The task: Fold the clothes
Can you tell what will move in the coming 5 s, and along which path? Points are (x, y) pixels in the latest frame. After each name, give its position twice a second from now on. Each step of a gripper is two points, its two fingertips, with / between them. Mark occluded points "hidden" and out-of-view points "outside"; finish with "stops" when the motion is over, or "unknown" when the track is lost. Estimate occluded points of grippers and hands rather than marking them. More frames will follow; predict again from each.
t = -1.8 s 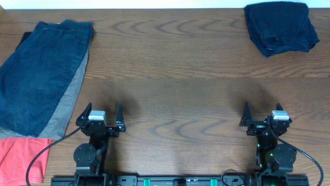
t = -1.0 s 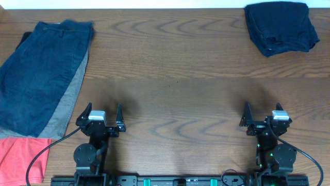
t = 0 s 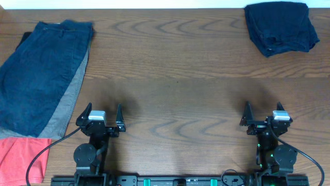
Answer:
dark blue shorts: (42, 76) (42, 76) (42, 76) (42, 76) (42, 76) (42, 76) (42, 76) (43, 76) (43, 76) (106, 65) (192, 46)
robot's left gripper: (92, 103)/(120, 104) (92, 103)/(119, 104) (89, 96)/(117, 97) (83, 60)/(114, 63) (86, 21)/(114, 26) (74, 31)/(98, 35) (76, 40)/(95, 44) (80, 39)/(82, 39) (64, 17)/(64, 17) outside outside
robot's right gripper: (247, 102)/(277, 102) (249, 100)/(279, 100) (247, 93)/(278, 90) (238, 61)/(265, 55) (226, 50)/(246, 45) (227, 51)/(241, 48) (225, 51)/(236, 48) (225, 50)/(235, 47) (226, 49)/(234, 47) (224, 51)/(232, 50) (233, 56)/(243, 55)

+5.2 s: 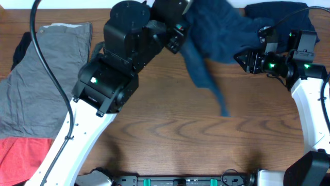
dark blue shorts: (212, 40) (183, 62) (172, 71) (170, 71) (169, 69) (169, 67) (170, 64) (173, 57) (184, 83) (187, 93) (182, 86)
robot's left gripper: (181, 4)/(182, 5) (155, 32)/(156, 32) (143, 42)/(144, 42) (138, 42)/(139, 42) (138, 42)/(139, 42) (138, 42)/(139, 42) (134, 26)/(135, 26) (94, 25)/(95, 25) (100, 56)/(101, 57) (131, 35)/(132, 36) (133, 15)/(141, 17)
robot's right gripper: (235, 56)/(244, 55) (217, 61)/(227, 58) (208, 84)/(217, 83) (202, 85)/(211, 85) (195, 89)/(205, 88) (198, 83)/(198, 83) (225, 53)/(225, 53) (280, 51)/(280, 51) (297, 70)/(297, 70) (254, 33)/(254, 33) (221, 25)/(231, 23)

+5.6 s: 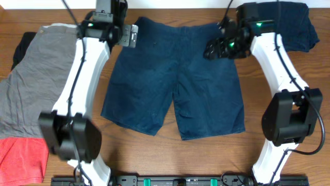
dark blue shorts: (176, 79) (179, 78) (181, 78) (183, 78) (198, 77) (201, 77) (201, 77) (185, 83) (168, 88) (164, 91) (164, 91)
robot's left gripper: (105, 29)/(130, 35) (98, 38)/(124, 44) (98, 32)/(124, 38) (103, 24)/(129, 29) (123, 27)/(144, 33) (135, 41)/(149, 45) (143, 49)/(144, 49) (121, 52)/(121, 51) (95, 77)/(113, 75) (82, 53)/(108, 49) (73, 41)/(102, 35)
robot's right gripper: (204, 56)/(225, 55) (185, 81)/(207, 79) (195, 94)/(218, 92) (210, 90)/(232, 90) (225, 78)/(248, 79) (229, 55)/(253, 53) (231, 57)/(251, 55) (230, 59)/(248, 58) (223, 66)/(241, 66) (206, 73)/(226, 72) (200, 77)/(221, 75)

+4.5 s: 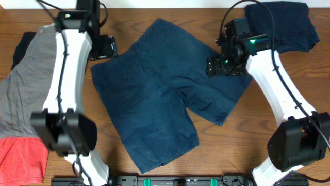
dark blue shorts: (164, 91) (164, 91) (164, 91) (166, 87) (169, 83) (173, 75) (180, 63) (183, 57) stops
robot's left gripper: (83, 55)/(109, 51) (73, 41)/(102, 35) (73, 40)/(102, 34) (73, 40)/(102, 34) (74, 40)/(102, 35) (79, 43)/(106, 38) (87, 49)/(112, 47) (89, 53)/(114, 54) (83, 61)/(110, 59) (99, 74)/(121, 72) (111, 87)/(128, 80)
robot's right gripper: (206, 72)/(227, 71) (201, 76)/(221, 75) (180, 89)/(195, 83) (177, 109)/(188, 103) (188, 93)/(188, 93) (201, 72)/(201, 72) (201, 54)/(207, 47) (200, 46)/(225, 33) (211, 83)/(235, 84) (212, 100)/(231, 105) (217, 106)/(232, 113)

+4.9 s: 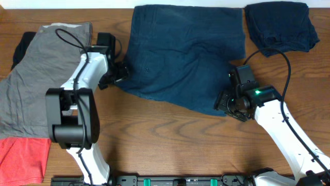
dark blue shorts: (183, 57) (182, 59) (179, 61) (179, 61) (177, 65) (174, 69) (176, 69) (171, 67) (166, 64) (163, 64) (161, 64)
robot's left gripper: (109, 85)/(126, 78) (122, 85)/(123, 84) (121, 91)/(121, 91) (121, 92)/(121, 92) (117, 85)/(117, 85) (110, 89)/(111, 89) (109, 89)/(110, 88) (108, 71)/(109, 70) (108, 58)/(111, 57) (97, 49)/(119, 40) (99, 62)/(124, 59)
robot's right gripper: (216, 105)/(231, 112) (216, 108)/(229, 115) (213, 117)/(225, 123) (214, 115)/(224, 121) (230, 113)/(230, 113) (250, 110)/(250, 110) (246, 65)/(246, 65) (226, 46)/(226, 46) (212, 43)/(212, 43) (197, 32)/(218, 33) (196, 59)/(208, 58)

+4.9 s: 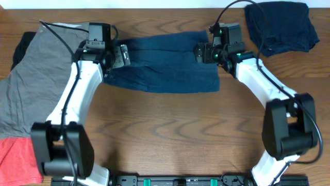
dark blue shorts: (161, 64) (160, 64) (160, 64) (158, 62) (158, 62) (159, 63) (160, 63) (161, 63) (166, 62) (167, 64) (159, 70)
robot's left gripper: (100, 60)/(124, 56) (121, 67)/(136, 69) (134, 71)/(141, 72) (137, 44)/(143, 45) (132, 51)/(139, 52) (111, 50)/(128, 51) (84, 62)/(103, 59) (96, 71)/(113, 68) (117, 71)/(119, 70) (117, 76)/(118, 76) (109, 70)/(110, 70)
robot's right gripper: (195, 53)/(213, 51) (196, 73)/(197, 73) (197, 74)/(197, 74) (198, 74)/(198, 74) (198, 70)/(198, 70) (208, 82)/(208, 82) (204, 83)/(212, 83) (204, 76)/(215, 75) (207, 68)/(216, 67) (214, 56)/(214, 56) (211, 65)/(211, 65)

